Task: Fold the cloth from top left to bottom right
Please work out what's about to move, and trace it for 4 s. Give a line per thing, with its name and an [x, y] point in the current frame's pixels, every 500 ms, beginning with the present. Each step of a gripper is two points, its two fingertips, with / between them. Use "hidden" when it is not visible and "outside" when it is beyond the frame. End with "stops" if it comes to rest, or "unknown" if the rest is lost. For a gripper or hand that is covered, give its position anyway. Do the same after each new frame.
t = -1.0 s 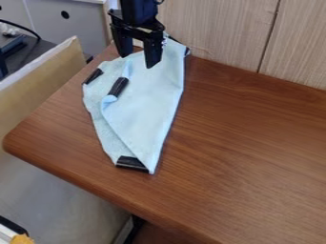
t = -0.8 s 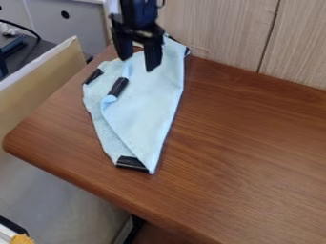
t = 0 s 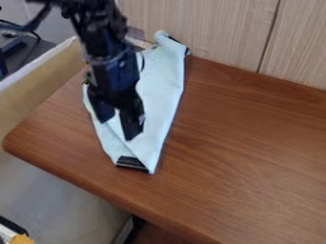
light blue cloth with black tabs: [138, 99] [138, 99] [138, 99] [138, 97] [138, 93] [139, 84] [140, 79] stops
black robot gripper: [103, 121]/[129, 139] [115, 151]/[137, 173] [121, 161]/[135, 175] [125, 161]/[129, 165] [124, 138]/[128, 142] [126, 90]/[130, 93] [128, 69]/[135, 73] [127, 71]/[140, 80] [126, 73]/[145, 86]

